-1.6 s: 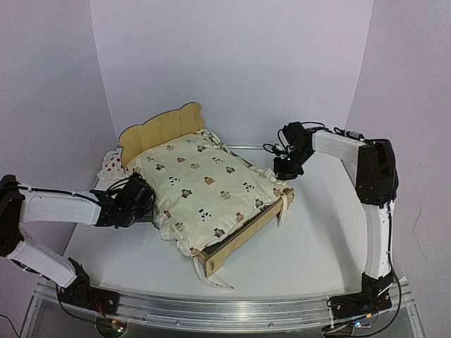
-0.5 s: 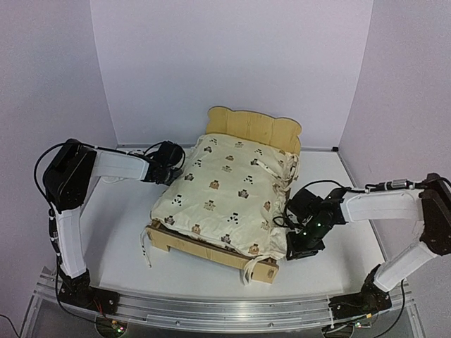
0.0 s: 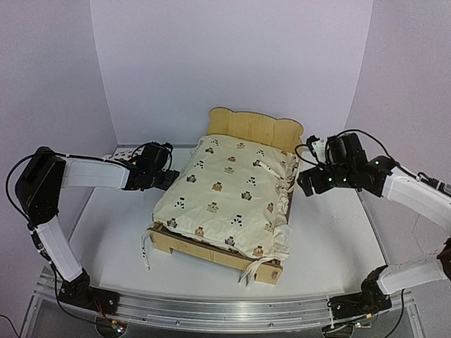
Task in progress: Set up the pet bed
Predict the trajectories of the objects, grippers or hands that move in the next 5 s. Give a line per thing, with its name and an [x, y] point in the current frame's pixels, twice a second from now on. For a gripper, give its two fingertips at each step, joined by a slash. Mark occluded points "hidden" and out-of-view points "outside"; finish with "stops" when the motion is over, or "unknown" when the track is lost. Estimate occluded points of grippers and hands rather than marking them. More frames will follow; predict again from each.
wooden pet bed frame: [231, 196] [230, 196] [228, 197] [231, 196] [245, 192] [259, 188] [264, 187] [258, 185] [252, 184] [248, 186] [248, 186]
cream bear-print cushion: [228, 195] [226, 196] [224, 197] [227, 195] [238, 187] [250, 179] [256, 176] [250, 172] [245, 174] [242, 177] [242, 177]
robot's left gripper: [155, 173]/[175, 179] [140, 180]/[164, 183] [136, 187]/[158, 189] [134, 188]/[156, 189] [131, 181]/[152, 181] [134, 190]/[151, 189] [147, 197]/[162, 196] [153, 200]/[168, 200] [143, 204]/[158, 205] [142, 202]/[158, 203] [136, 197]/[153, 197]
robot's right gripper: [298, 182]/[323, 171] [293, 136]/[311, 128] [287, 132]/[292, 129] [290, 135]/[291, 134] [306, 144]/[308, 143] [333, 160]/[335, 160] [348, 181]/[351, 182] [344, 187]/[346, 188] [330, 183]/[334, 184] [323, 182]/[331, 184] [325, 151]/[350, 157]

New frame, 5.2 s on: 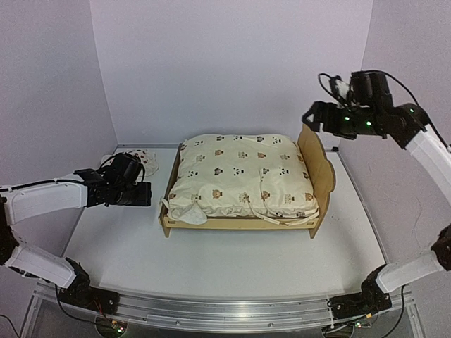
cream bear-print cushion: [242, 177] [242, 177] [242, 177] [242, 177] [244, 177] [250, 176] [254, 175] [256, 174] stops
robot's left gripper: [132, 195]/[150, 195] [126, 194]/[145, 193] [123, 201]/[142, 200] [124, 201]/[142, 200] [125, 202]/[144, 201] [146, 193]/[162, 194] [170, 187]/[183, 193] [183, 187]/[186, 189] [207, 184]/[210, 186] [197, 185]/[205, 190] [197, 197]/[204, 203]
robot's right gripper: [301, 119]/[325, 125] [177, 193]/[195, 181] [172, 206]/[183, 192] [178, 206]/[183, 198] [183, 198]/[183, 198] [205, 159]/[205, 159] [212, 158]/[212, 158] [216, 156]/[216, 156] [223, 153]/[223, 153] stops

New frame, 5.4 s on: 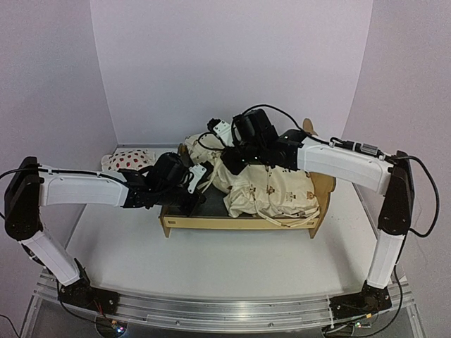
wooden pet bed frame: [248, 186] [248, 186] [248, 186] [248, 186] [248, 186] [248, 186] [250, 187] [254, 188] [257, 189] stops
robot's left gripper: [205, 201]/[205, 201] [205, 197]/[214, 204] [196, 199]/[207, 207] [195, 197]/[206, 205] [195, 191]/[207, 201] [204, 192]/[204, 192] [218, 205]/[218, 205] [237, 237]/[240, 239] [218, 225]/[231, 235] [197, 202]/[211, 214] [208, 212]/[218, 222]
robot's right gripper: [226, 154]/[226, 154] [225, 157]/[225, 157] [225, 155]/[225, 155] [225, 155]/[225, 155] [226, 153]/[226, 153] [225, 154]/[225, 154] [222, 163]/[222, 163] [230, 178]/[230, 178] [233, 184]/[233, 184] [236, 185]/[236, 185] [237, 183]/[237, 183]

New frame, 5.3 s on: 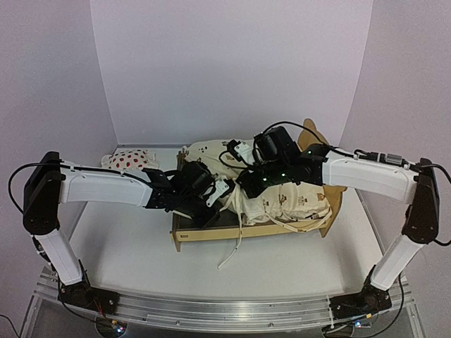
robot's left gripper: [214, 214]/[218, 218] [220, 212]/[220, 212] [226, 204]/[226, 204] [228, 203]/[228, 203] [220, 204]/[220, 204] [205, 204]/[205, 204] [203, 201]/[203, 201] [203, 200]/[203, 200] [239, 204]/[239, 204] [225, 198]/[225, 198] [195, 212]/[195, 212]
robot's right gripper: [237, 183]/[238, 183] [238, 182]/[238, 182] [238, 182]/[238, 182] [238, 182]/[238, 182] [233, 183]/[233, 183] [224, 184]/[225, 184] [224, 184]/[224, 183] [228, 184]/[228, 184] [241, 173]/[241, 173] [234, 174]/[234, 174] [222, 182]/[222, 182]

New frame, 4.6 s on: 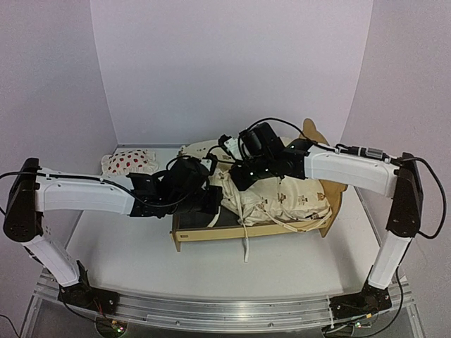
robot's left gripper: [221, 198]/[221, 198] [193, 213]/[193, 213] [191, 218]/[200, 219] [175, 209]/[195, 214] [171, 220]/[187, 223] [177, 219]/[179, 219] [180, 214]/[182, 215] [180, 209]/[182, 209] stops
robot's right gripper: [233, 175]/[233, 175] [221, 184]/[221, 184] [219, 191]/[219, 191] [217, 198]/[218, 197] [217, 198]/[223, 194] [227, 196]/[237, 189] [228, 253]/[235, 247] [218, 244]/[223, 241] [211, 241]/[217, 238] [204, 234]/[213, 231] [207, 231]/[207, 231]

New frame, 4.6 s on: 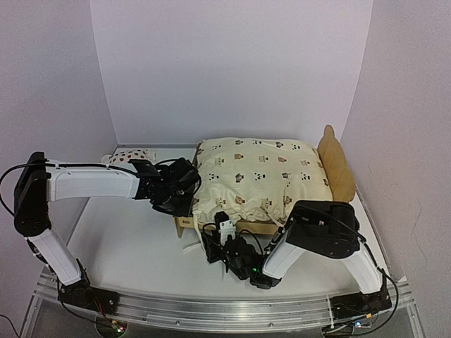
robot's left gripper: [181, 208]/[182, 209] [180, 208]/[182, 208] [180, 201]/[182, 202] [179, 197]/[181, 197] [178, 197]/[181, 197] [173, 191]/[184, 193] [174, 199]/[187, 204] [172, 204]/[185, 209] [178, 222]/[190, 229] [177, 231]/[189, 237] [177, 233]/[188, 239]
robot's right gripper: [203, 233]/[212, 230] [207, 231]/[207, 231] [208, 247]/[209, 247] [207, 259]/[207, 259] [207, 261]/[212, 258] [213, 264]/[221, 257] [216, 286]/[221, 278] [217, 278]/[217, 278] [227, 267]/[227, 267] [227, 252]/[227, 252] [236, 249]/[236, 249]

